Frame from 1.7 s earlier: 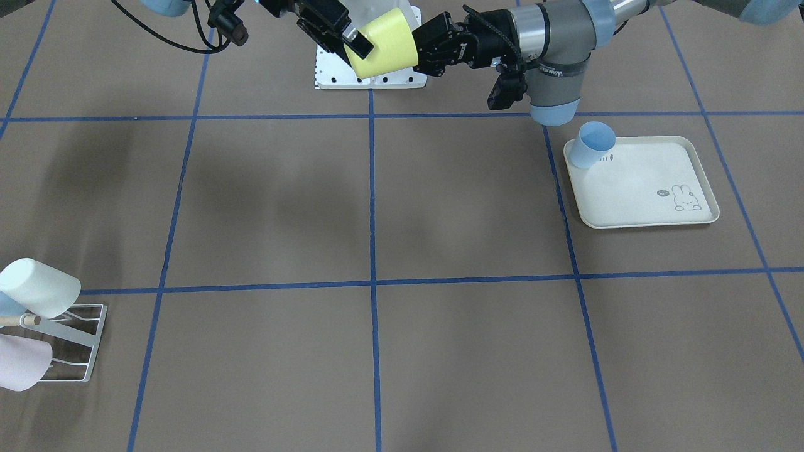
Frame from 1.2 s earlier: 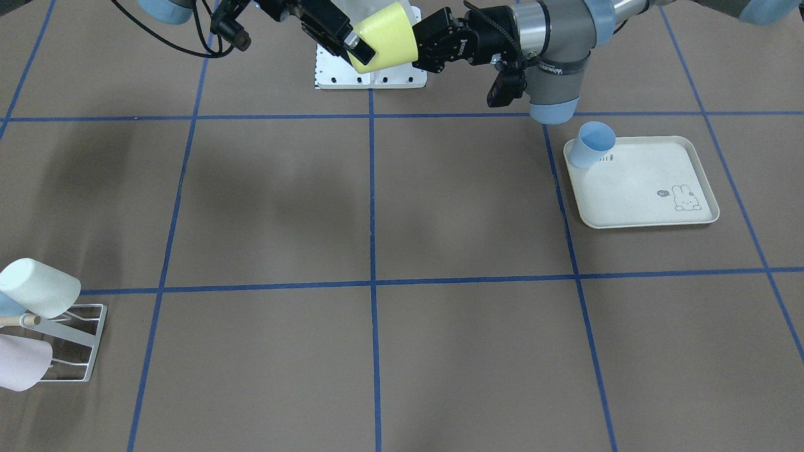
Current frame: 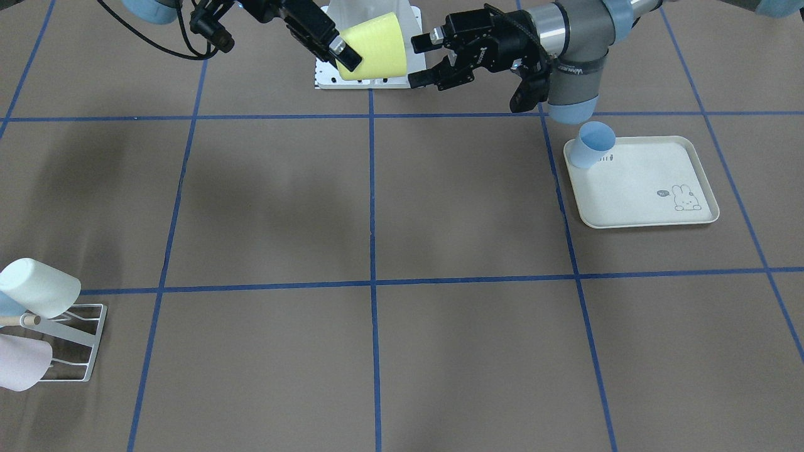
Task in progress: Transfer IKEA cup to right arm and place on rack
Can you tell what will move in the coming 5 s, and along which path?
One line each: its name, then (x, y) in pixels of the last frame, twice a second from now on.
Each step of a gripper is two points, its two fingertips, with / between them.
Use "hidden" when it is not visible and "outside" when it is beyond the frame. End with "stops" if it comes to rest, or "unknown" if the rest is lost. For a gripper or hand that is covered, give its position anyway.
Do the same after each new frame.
yellow cup: (373, 48) (254, 159) (135, 271) hidden hidden hidden hidden hidden hidden hidden hidden
robot's left gripper: (408, 81)/(411, 47) (437, 120)/(432, 89) (448, 141)/(436, 113) (471, 154)/(451, 122) (490, 162)/(470, 130) stops
robot's right gripper: (357, 67)/(355, 76) (274, 158)/(263, 163) (129, 279)/(99, 271) outside outside outside outside outside outside outside outside

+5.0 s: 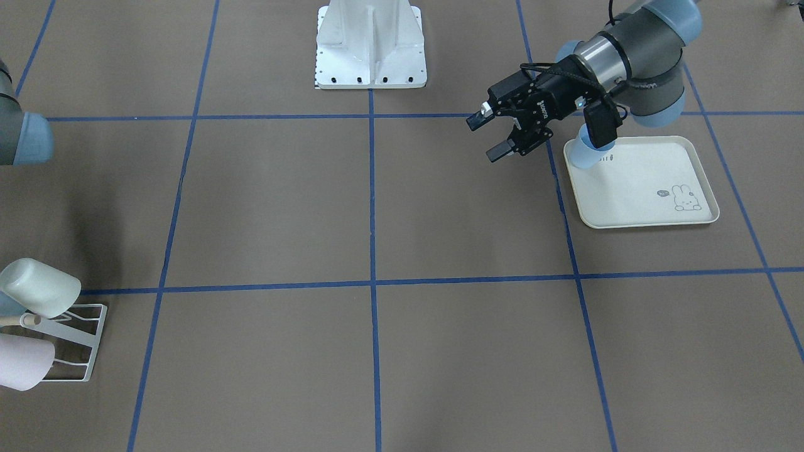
light blue cup: (592, 144) (592, 144) (592, 144) (592, 144) (592, 144) (592, 144) (592, 144) (592, 144) (589, 141) (573, 143) (548, 153)
robot's left gripper: (487, 158)/(469, 127) (492, 161)/(474, 132) (555, 192)/(528, 166) (624, 219)/(587, 200) (682, 216)/(639, 204) (676, 172)/(635, 167) (633, 147)/(596, 143) (621, 141)/(588, 137) (607, 139)/(602, 138) (602, 129)/(601, 128) (591, 141)/(590, 141)
robot's right gripper: outside outside outside (38, 313)/outside (105, 275)/(43, 274) (145, 259)/(87, 260) (160, 251)/(103, 252) (162, 250)/(105, 252) (163, 248)/(107, 250) (169, 243)/(112, 246) (186, 234)/(134, 237)

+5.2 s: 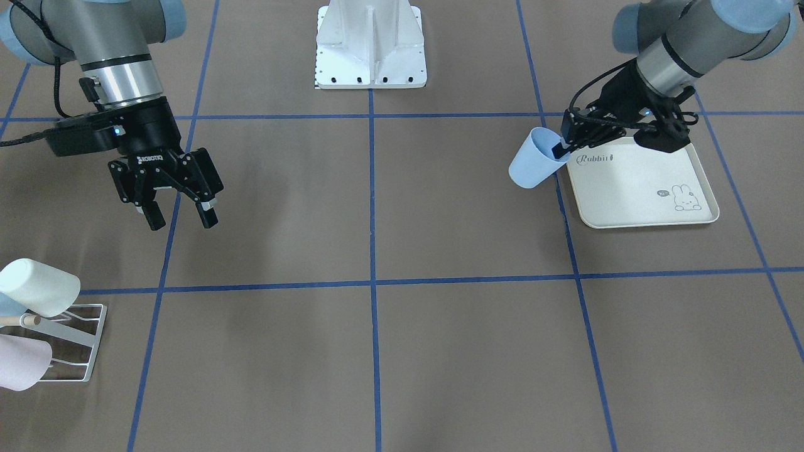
light blue cup: (536, 158) (493, 165) (450, 172) (410, 177) (407, 162) (403, 148) (397, 131) (390, 113) (386, 105) (383, 101) (380, 97)
robot's left gripper: (557, 156)/(556, 155) (501, 179)/(500, 179) (461, 185)/(460, 184) (425, 173)/(425, 172) (421, 168)/(421, 168) (417, 155)/(417, 154) (405, 127)/(405, 126) (401, 116)/(401, 115) (398, 112)/(398, 111) (393, 107)/(392, 106) (390, 104)/(390, 104)
robot's right gripper: (209, 227)/(160, 229) (254, 200)/(216, 202) (291, 167)/(271, 167) (333, 145)/(326, 142) (345, 132)/(343, 130) (356, 119)/(351, 117) (361, 113)/(355, 111) (362, 111)/(357, 109) (363, 112)/(359, 109) (363, 115)/(359, 112) (366, 118)/(362, 114)

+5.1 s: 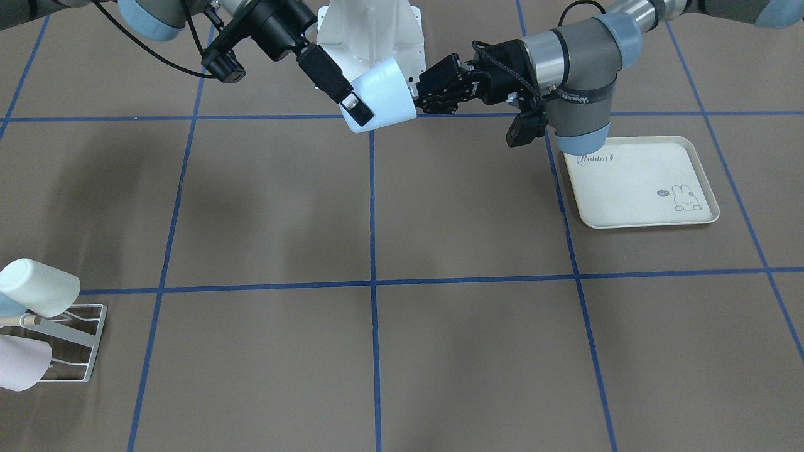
light blue cup: (379, 97) (380, 90) (329, 139) (290, 176) hidden hidden hidden hidden hidden hidden hidden
robot's left gripper: (389, 104)/(389, 103) (390, 105)/(389, 93) (423, 138)/(421, 110) (443, 174)/(436, 148) (451, 198)/(437, 176) (454, 203)/(440, 182) (454, 204)/(439, 184) (455, 204)/(440, 185) stops
robot's right gripper: (367, 119)/(363, 115) (369, 115)/(367, 112) (334, 149)/(330, 148) (222, 230)/(204, 226) (3, 328)/outside outside outside outside outside outside outside

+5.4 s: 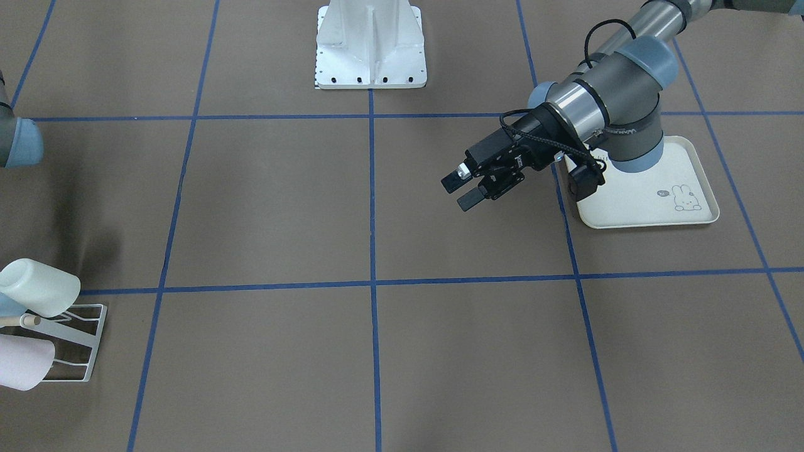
robot's left gripper: (459, 206)/(445, 188) (459, 206)/(445, 188) (459, 206)/(445, 187) (469, 211)/(454, 192) (577, 266)/(547, 249) (766, 300)/(714, 288) outside outside outside outside outside

